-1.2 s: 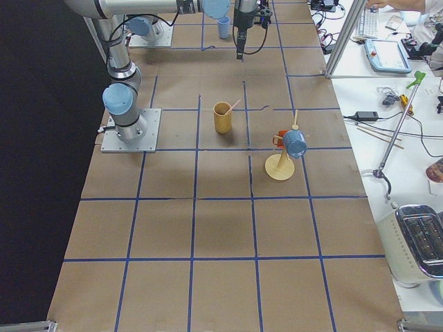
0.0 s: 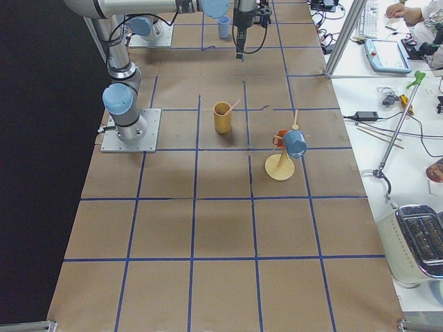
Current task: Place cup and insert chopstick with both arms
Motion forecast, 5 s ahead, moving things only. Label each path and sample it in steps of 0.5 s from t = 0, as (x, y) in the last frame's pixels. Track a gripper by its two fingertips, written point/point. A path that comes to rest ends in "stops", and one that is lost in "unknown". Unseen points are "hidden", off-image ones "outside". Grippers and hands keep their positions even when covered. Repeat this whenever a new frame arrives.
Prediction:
light blue cup: (224, 28) (224, 28) (224, 28) hidden hidden hidden hidden hidden hidden (246, 66) (246, 66)
pink chopstick: (229, 112) (229, 112) (229, 112) (229, 112) (229, 112) (229, 112) (228, 113) (227, 114) (229, 107) (233, 93) (236, 77)
right gripper: (239, 59)/(239, 56) (242, 69)/(242, 66) (245, 79)/(245, 75) (244, 89)/(244, 86) (242, 100)/(242, 96) (239, 108)/(239, 104) (238, 107)/(238, 104) (237, 107)/(237, 104) (240, 97)/(240, 95) (245, 79)/(245, 77) (249, 62)/(249, 60)
left gripper: outside outside outside outside outside (229, 25)/(229, 22) (236, 36)/(236, 33) (243, 46)/(243, 43) outside outside outside

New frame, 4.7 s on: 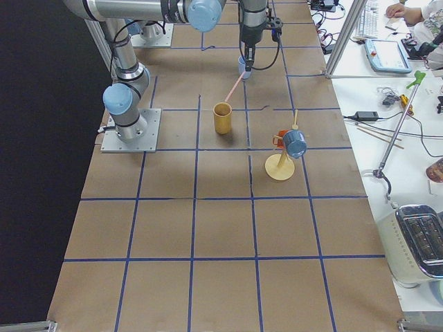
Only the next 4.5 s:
pink chopstick: (235, 86) (237, 68) (241, 53) (247, 39) (251, 40) (253, 49) (251, 56) (251, 60) stops
right gripper: (248, 71)/(248, 68) (249, 54)/(249, 52) (253, 39)/(253, 37) (258, 26)/(258, 24) (262, 27)/(262, 25) (264, 37)/(264, 35) (261, 45)/(261, 43) (261, 49)/(261, 47) (262, 49)/(262, 46) (250, 54)/(250, 51)

